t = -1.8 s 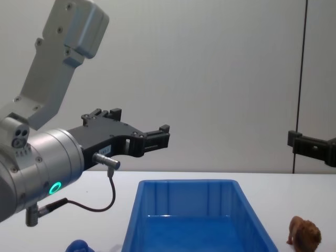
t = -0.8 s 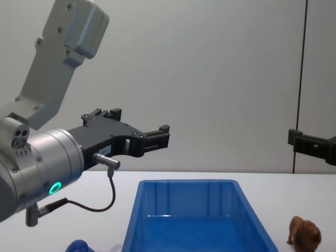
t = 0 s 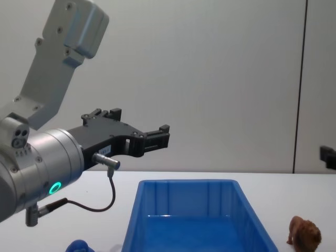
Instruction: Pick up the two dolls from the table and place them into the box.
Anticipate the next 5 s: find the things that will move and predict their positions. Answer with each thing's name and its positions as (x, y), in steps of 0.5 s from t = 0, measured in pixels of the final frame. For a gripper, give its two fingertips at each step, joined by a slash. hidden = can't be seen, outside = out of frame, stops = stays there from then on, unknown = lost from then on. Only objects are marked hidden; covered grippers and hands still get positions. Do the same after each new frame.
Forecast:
pink toy pig: hidden hidden hidden hidden hidden (328, 226) (294, 202) (260, 177) (234, 174) (237, 244) (218, 250)
robot's right gripper: (322, 156)/outside outside outside outside outside outside (320, 198)/outside (271, 161)/(287, 158) (212, 183)/(229, 177) (186, 193)/(226, 181) (220, 180)/(266, 169)

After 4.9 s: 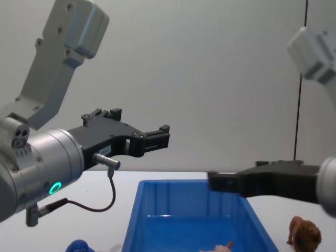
pink toy pig: (218, 250) (218, 250) (218, 250) (218, 250) (218, 250) (218, 250) (218, 250) (215, 250) (193, 250) (185, 249) (185, 249)
brown toy lion: (304, 235) (304, 235) (304, 235) (304, 235) (304, 235) (304, 223) (287, 174) (249, 157) (216, 204) (203, 223) (203, 223)
robot's right gripper: (210, 182)/(256, 170) (254, 187)/(299, 176) (279, 209)/(323, 197) (286, 236)/(330, 222) (292, 247)/(320, 238) (294, 234)/(314, 229) (279, 181)/(298, 176) (236, 161)/(256, 156) (205, 183)/(239, 173) (215, 183)/(258, 169) (240, 183)/(281, 169)

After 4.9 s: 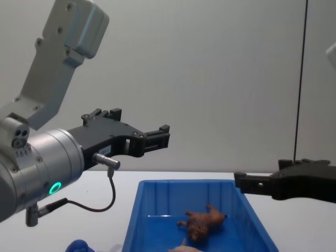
blue toy figure: (80, 248) (80, 248) (80, 248) (80, 248) (80, 248) (80, 248) (80, 248) (80, 248) (82, 246) (89, 196) (118, 162)
robot's left gripper: (117, 113)/(162, 129) (104, 118)/(150, 135) (58, 151)/(108, 167) (44, 181)/(92, 198) (56, 201)/(98, 216) (57, 221)/(96, 236) (59, 234)/(96, 249) (75, 245)/outside (80, 243)/outside (83, 190)/(96, 199) (126, 155)/(135, 162)
robot's right gripper: (236, 183)/(277, 169) (249, 183)/(289, 169) (252, 183)/(292, 169) stops

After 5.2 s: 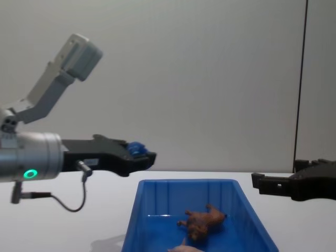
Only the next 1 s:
blue toy figure: (136, 152) (159, 233) (176, 233)
robot's left gripper: (144, 148)/(153, 154) (165, 133)/(186, 148) (157, 112)/(186, 134)

